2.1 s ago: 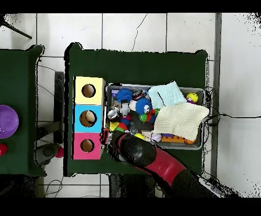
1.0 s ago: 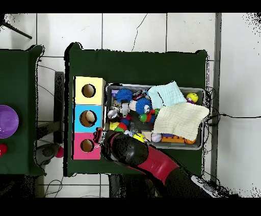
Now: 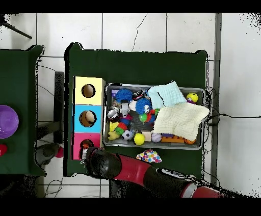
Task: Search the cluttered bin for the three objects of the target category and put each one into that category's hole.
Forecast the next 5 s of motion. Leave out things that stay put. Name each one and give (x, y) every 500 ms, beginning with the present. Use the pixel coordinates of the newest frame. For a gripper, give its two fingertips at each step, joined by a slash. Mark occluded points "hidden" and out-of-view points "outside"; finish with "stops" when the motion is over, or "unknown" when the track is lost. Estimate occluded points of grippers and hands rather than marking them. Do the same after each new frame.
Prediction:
gripper: (87, 148)/(88, 148) (88, 148)/(89, 148) (87, 147)/(90, 147) (86, 147)/(91, 146) (85, 149)/(91, 149) (84, 158)/(93, 157) (87, 157)/(96, 157) (90, 155)/(99, 155) (96, 146)/(105, 145) (101, 140)/(109, 140) (103, 138)/(112, 138)

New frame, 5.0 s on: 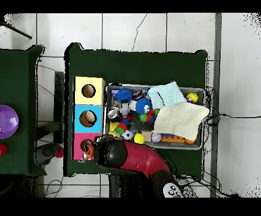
gripper: (104, 138)/(113, 138) (104, 139)/(113, 139) (105, 139)/(114, 139) (111, 138)/(119, 137) (114, 141)/(122, 140) (118, 134)/(125, 133) (119, 132)/(127, 131) (119, 132)/(127, 131) (119, 132)/(127, 131) (119, 131)/(126, 130) (119, 133)/(126, 132)

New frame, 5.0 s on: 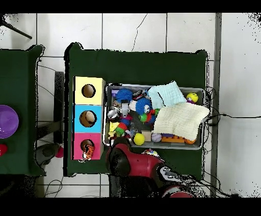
pale yellow animal toy: (114, 136) (114, 136) (114, 136) (114, 136) (114, 136) (114, 136) (114, 135) (114, 134) (114, 133) (113, 132) (112, 129)
gripper: (119, 133)/(126, 132) (119, 131)/(127, 130) (113, 133)/(121, 134) (107, 138)/(115, 139) (108, 138)/(115, 139) (109, 138)/(117, 139) (112, 140)/(119, 140) (113, 138)/(121, 139) (112, 136)/(119, 137) (113, 134)/(115, 134) (113, 131)/(113, 131)

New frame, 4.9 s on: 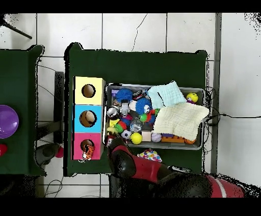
pale yellow animal toy: (113, 130) (111, 126) (110, 125) (113, 126) (112, 134) (112, 136) (112, 137) (112, 137) (112, 137) (111, 137) (109, 137)
gripper: (113, 132)/(113, 132) (112, 128)/(112, 128) (110, 128)/(110, 128) (114, 129)/(114, 129) (113, 139)/(113, 139) (114, 139)/(114, 139) (114, 139)/(114, 139) (112, 142)/(112, 142) (113, 141)/(113, 141) (111, 141)/(111, 141) (109, 141)/(109, 141)

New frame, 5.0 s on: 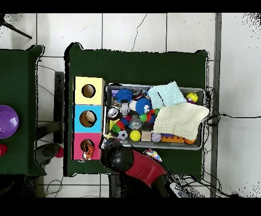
pale yellow animal toy: (109, 137) (105, 143) (104, 145) (98, 151) (93, 153) (94, 153) (94, 151) (95, 149) (94, 146) stops
purple plastic bowl: (4, 121) (4, 121) (4, 121) (4, 121) (4, 121) (4, 121) (4, 121) (5, 123) (7, 128) (9, 133) (9, 134)
gripper: (110, 141)/(110, 141) (107, 147)/(107, 147) (106, 148)/(106, 148) (101, 155)/(101, 155) (96, 162)/(96, 162) (98, 162)/(98, 162) (98, 158)/(98, 158) (96, 155)/(96, 155) (96, 150)/(96, 150) (97, 148)/(97, 148) (97, 150)/(97, 150)

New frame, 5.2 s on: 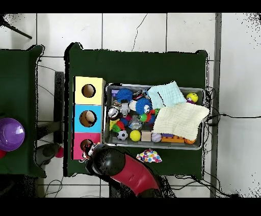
pale yellow animal toy: (95, 146) (96, 146) (96, 146) (97, 145) (96, 144) (95, 142) (93, 144) (93, 145) (93, 145) (94, 144) (99, 142)
gripper: (98, 151)/(98, 151) (98, 151)/(98, 151) (99, 151)/(99, 151) (99, 150)/(99, 150) (99, 145)/(99, 145) (95, 146)/(95, 146) (94, 149)/(94, 149) (94, 150)/(94, 150) (94, 150)/(94, 150) (96, 149)/(96, 149) (102, 146)/(102, 146)

